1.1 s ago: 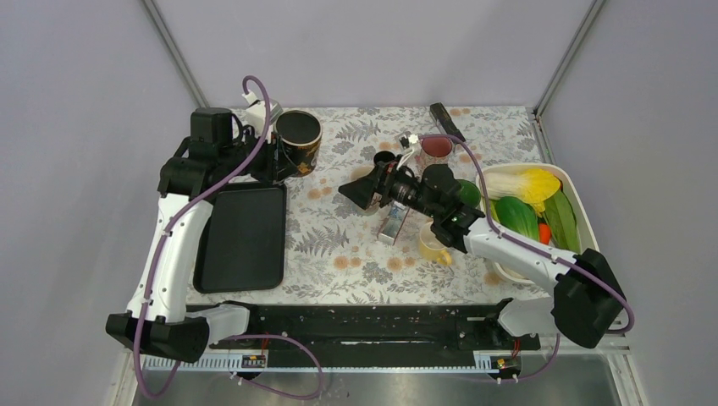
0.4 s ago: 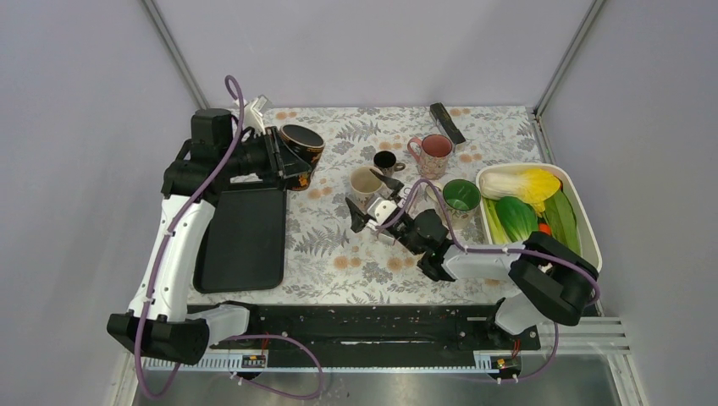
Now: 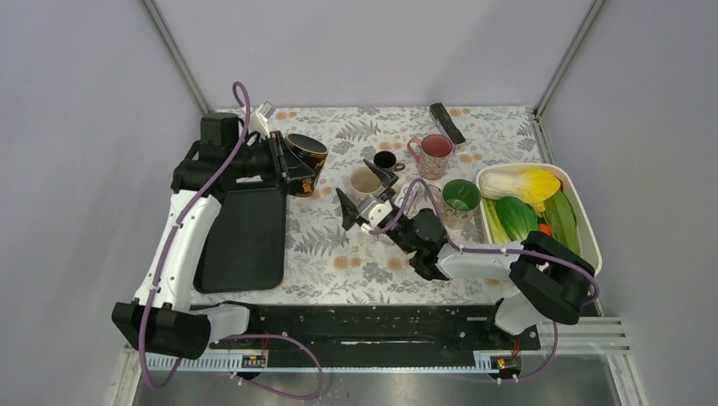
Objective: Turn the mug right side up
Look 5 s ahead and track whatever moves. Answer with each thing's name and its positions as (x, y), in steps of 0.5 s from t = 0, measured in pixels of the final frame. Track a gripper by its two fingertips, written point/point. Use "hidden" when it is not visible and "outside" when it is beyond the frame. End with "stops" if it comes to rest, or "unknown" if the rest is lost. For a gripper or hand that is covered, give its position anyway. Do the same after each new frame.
black patterned mug with red interior: (303, 164) (304, 161) (305, 159) (303, 156) (301, 154) (301, 152) (303, 151) (307, 156) (315, 163) (322, 167) (349, 215)
robot's left gripper: (311, 172)/(313, 171) (314, 162)/(317, 159) (315, 156)/(317, 154) (315, 156)/(317, 153) (313, 153)/(314, 150) (313, 150)/(314, 147) (314, 148)/(315, 145) (309, 149)/(310, 143) (304, 161)/(311, 149) (265, 156)/(286, 147) (240, 154)/(270, 160)
robot's right gripper: (336, 187)/(362, 159) (311, 204)/(331, 181) (309, 176)/(329, 159) (328, 200)/(349, 178) (313, 199)/(338, 174) (296, 183)/(318, 163) (307, 158)/(330, 142) (320, 153)/(322, 152) (331, 161)/(335, 158) (336, 162)/(339, 159) (349, 192)/(351, 188)

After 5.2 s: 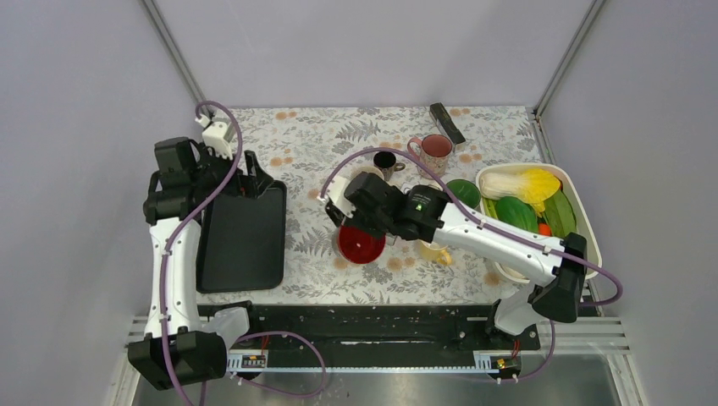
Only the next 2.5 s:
black patterned mug with red interior: (361, 241) (382, 265) (389, 273) stops
robot's left gripper: (243, 171)/(272, 178) (249, 191)/(276, 199) (245, 186)/(274, 195) (238, 186)/(269, 191) (240, 191)/(269, 190) (237, 188)/(266, 185)
robot's right gripper: (366, 223)/(368, 218) (403, 264)/(405, 260) (389, 266)/(409, 241) (445, 184)/(478, 178) (487, 195)/(520, 204) (490, 187)/(523, 198)

